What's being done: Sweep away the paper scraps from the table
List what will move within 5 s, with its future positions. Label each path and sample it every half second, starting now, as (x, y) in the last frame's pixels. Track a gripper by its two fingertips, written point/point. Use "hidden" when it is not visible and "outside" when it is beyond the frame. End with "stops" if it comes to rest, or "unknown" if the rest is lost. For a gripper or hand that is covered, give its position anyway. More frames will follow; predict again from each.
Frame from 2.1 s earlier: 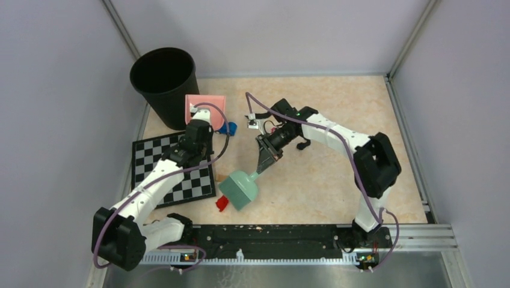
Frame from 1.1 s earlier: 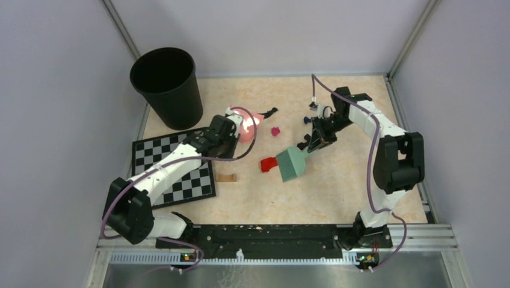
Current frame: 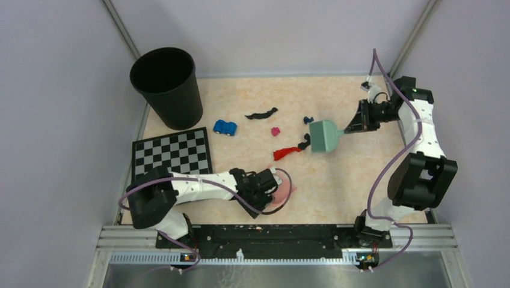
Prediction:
pink dustpan: (278, 187) (273, 187) (274, 186) (275, 183) (271, 181) (275, 178) (279, 176) (271, 169) (265, 160) (267, 155) (269, 153)
green hand brush: (327, 135) (324, 142) (325, 138) (332, 122) (318, 120) (299, 137) (293, 140) (314, 111) (304, 113) (279, 135) (280, 116)
red paper scrap: (285, 153) (285, 153) (285, 153) (285, 153) (285, 153) (285, 158) (283, 170) (275, 165) (267, 160) stops
long black paper scrap: (261, 115) (261, 115) (261, 115) (261, 115) (261, 115) (261, 115) (261, 115) (261, 115) (256, 115) (241, 116) (237, 116)
small black paper scrap: (304, 143) (304, 143) (304, 143) (304, 143) (304, 143) (302, 150) (291, 166) (282, 160) (272, 154) hidden (266, 150)
magenta paper scrap: (275, 131) (275, 131) (275, 131) (275, 131) (275, 131) (275, 131) (275, 131) (275, 131) (274, 137) (272, 154) (272, 159)
dark blue paper scrap: (308, 120) (308, 120) (308, 120) (308, 120) (308, 120) hidden hidden (308, 120) (301, 128) (281, 150) (276, 154)
robot's left gripper: (248, 206)/(257, 215) (247, 203)/(257, 212) (249, 202)/(253, 205) (253, 201)/(257, 204) (246, 191)/(251, 195) (252, 189)/(256, 193) (257, 187)/(261, 191) (253, 183)/(257, 186) (243, 172)/(248, 175) (246, 169)/(250, 171) (247, 168)/(252, 171)
robot's right gripper: (346, 132)/(347, 132) (344, 137)/(345, 137) (343, 137)/(344, 137) (341, 118)/(342, 118) (321, 119)/(322, 118) (302, 134)/(303, 133) (292, 143)/(292, 142) (318, 103)/(318, 103) (299, 113)/(299, 112) (277, 130)/(277, 129) (291, 109)/(292, 108)

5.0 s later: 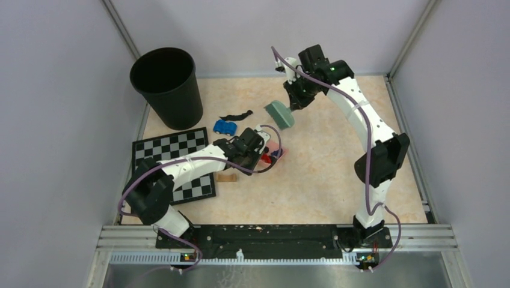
pink dustpan: (269, 153) (269, 152) (268, 145) (260, 125) (248, 90) (227, 70) (203, 46) (186, 47) (171, 50) (160, 46) (164, 47)
green hand brush: (280, 114) (296, 124) (308, 122) (308, 131) (302, 131) stops
red paper scrap: (267, 158) (267, 158) (265, 151) (257, 131) (245, 97) (223, 77) (197, 56) (182, 60) hidden hidden hidden
small black paper scrap: (266, 150) (267, 150) (264, 143) (255, 123) (245, 92) hidden hidden hidden hidden hidden hidden
magenta paper scrap: (273, 159) (273, 158) (270, 151) (263, 131) (251, 97) (231, 77) (205, 55) (186, 55) hidden hidden hidden
dark blue paper scrap: (277, 154) (277, 153) (276, 146) (267, 125) (255, 90) (236, 69) (211, 45) (179, 53) (172, 71) hidden hidden
robot's left gripper: (247, 168)/(252, 171) (248, 169)/(252, 172) (246, 164)/(251, 167) (238, 149)/(243, 151) (231, 114)/(236, 116) (219, 97)/(224, 97) (205, 79)/(210, 78) (195, 76)/(196, 72) (187, 75)/(184, 72) (182, 71)/(178, 69) (183, 71)/(179, 69)
robot's right gripper: (292, 109)/(293, 108) (304, 126)/(305, 125) (324, 118)/(325, 118) (324, 136)/(324, 136) stops

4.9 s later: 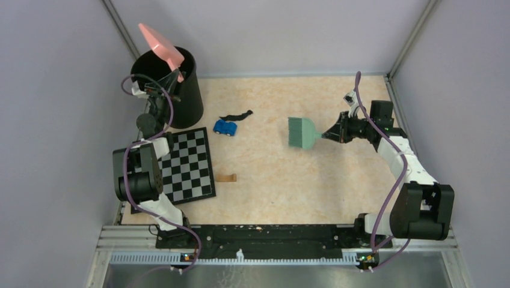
pink dustpan: (162, 49) (184, 33) (226, 68) (239, 112) (228, 122) (225, 122) (227, 124) (237, 129) (259, 143) (276, 174) (282, 182)
green hand brush: (304, 133) (304, 133) (305, 133) (293, 118) (263, 111) (250, 112) (264, 116) (294, 135) (323, 152) (339, 126) (331, 128)
long black paper scrap: (237, 116) (237, 116) (237, 116) (237, 116) hidden hidden hidden (279, 137) (307, 154) (326, 132) (320, 136)
robot's left gripper: (182, 71)/(178, 69) (194, 64)/(192, 62) (230, 94)/(234, 94) (227, 146)/(232, 147) (213, 149)/(218, 150) (213, 150)/(218, 151) (214, 151)/(219, 152) (220, 153)/(225, 155) (239, 164)/(244, 166) (252, 192)/(256, 195) (255, 191)/(259, 195)
robot's right gripper: (323, 135)/(324, 135) (324, 135)/(324, 135) (324, 135)/(324, 135) (316, 118)/(317, 118) (272, 101)/(273, 101) (260, 110)/(261, 110) (274, 113)/(275, 114) (313, 136)/(314, 136) (338, 148)/(339, 149) (354, 121)/(355, 121) (347, 117)/(348, 116)

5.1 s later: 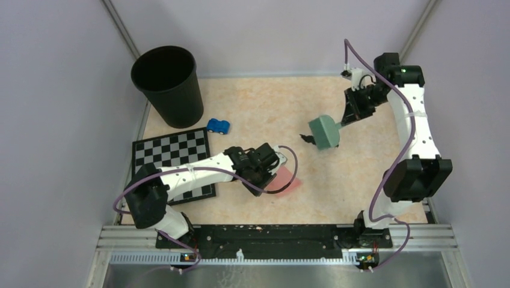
pink dustpan: (282, 182) (285, 180) (290, 179) (298, 174) (300, 174) (300, 174) (299, 170) (298, 163) (289, 138) (262, 88) (227, 54)
green hand brush: (326, 131) (325, 130) (346, 136) (324, 150) (322, 146) (325, 140) (328, 134) (330, 130) (316, 130) (306, 134) (306, 135)
long black paper scrap: (316, 141) (324, 156) (321, 156) (312, 162) (312, 161) (310, 160) (300, 163) (291, 162) (282, 139) (257, 91) (224, 60)
robot's left gripper: (256, 191)/(259, 194) (258, 187)/(262, 191) (264, 185)/(268, 189) (270, 183)/(274, 187) (272, 182)/(275, 186) (273, 182)/(276, 186) (274, 180)/(277, 184) (270, 174)/(274, 178) (263, 153)/(267, 157) (241, 114)/(246, 116) (222, 85)/(227, 85)
robot's right gripper: (344, 123)/(345, 123) (344, 120)/(345, 120) (355, 131)/(356, 131) (335, 141)/(336, 141) (339, 132)/(340, 132) (330, 133)/(331, 133) (334, 129)/(335, 129) (347, 126)/(348, 126) (332, 132)/(332, 132) (325, 135)/(326, 135) (325, 136)/(326, 136)

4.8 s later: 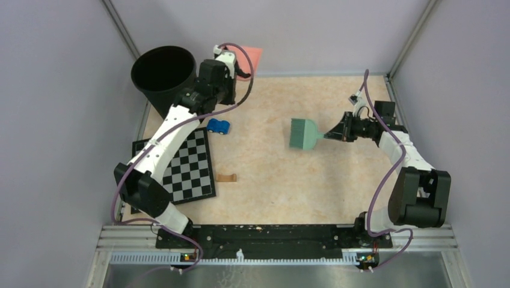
pink dustpan: (245, 63) (194, 39) (163, 35) (160, 36) (164, 37) (218, 42) (257, 84) (270, 120) (270, 133) (274, 143) (282, 146)
green hand brush: (306, 134) (306, 136) (306, 138) (306, 140) (306, 140) (306, 141) (307, 141) (317, 135) (348, 125) (351, 140) (346, 148)
long black paper scrap: (240, 68) (192, 46) (159, 43) hidden hidden hidden hidden hidden hidden hidden hidden
robot's left gripper: (228, 93)/(234, 94) (198, 72)/(202, 70) (182, 66)/(182, 63) (182, 63)/(180, 61) (184, 64)/(182, 62) (220, 69)/(221, 68) (245, 116)/(249, 116) (250, 141)/(254, 143) (250, 150)/(254, 152) (254, 157)/(258, 158) (263, 159)/(267, 161)
robot's right gripper: (325, 136)/(326, 136) (325, 137)/(326, 137) (325, 139)/(326, 139) (325, 140)/(325, 140) (325, 140)/(325, 140) (325, 142)/(325, 142) (325, 142)/(325, 142) (333, 134)/(334, 133) (354, 130)/(355, 129) (352, 141)/(353, 140) (335, 166)/(343, 157)

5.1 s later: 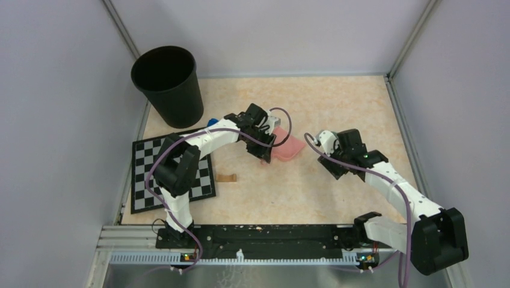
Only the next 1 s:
robot's left gripper: (263, 159)/(270, 162) (259, 148)/(274, 158) (243, 127)/(262, 137)
robot's right gripper: (331, 170)/(341, 160) (330, 139)/(346, 134) (336, 114)/(354, 114)

